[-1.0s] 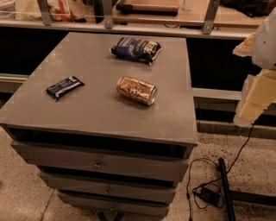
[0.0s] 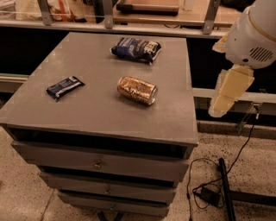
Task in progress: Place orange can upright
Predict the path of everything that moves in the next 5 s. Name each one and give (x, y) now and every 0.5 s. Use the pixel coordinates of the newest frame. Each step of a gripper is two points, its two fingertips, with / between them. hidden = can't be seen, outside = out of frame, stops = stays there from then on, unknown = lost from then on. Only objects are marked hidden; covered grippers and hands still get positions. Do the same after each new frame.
robot gripper: (215, 114)/(214, 47) (195, 111)/(201, 50) (175, 108)/(188, 52) (159, 106)/(176, 54) (151, 106)/(167, 56) (144, 105)/(158, 58) (132, 104)/(145, 59) (119, 104)/(132, 60) (108, 106)/(122, 63) (108, 106)/(121, 66) (112, 103)/(123, 70)

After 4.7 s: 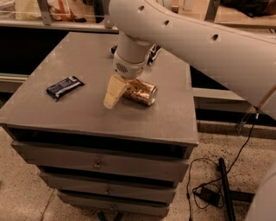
orange can: (137, 91) (138, 90) (138, 89) (133, 80) (131, 75) (127, 73) (126, 73) (125, 74) stops
robot gripper: (108, 106)/(121, 66) (114, 101)/(124, 72) (119, 95)/(127, 78) (114, 84)/(122, 67) (112, 76)/(119, 59) (111, 73)/(119, 55) (112, 74)/(119, 54) (113, 75)/(120, 55) (113, 74)/(120, 56) (115, 73)/(121, 56) (115, 73)/(121, 56)

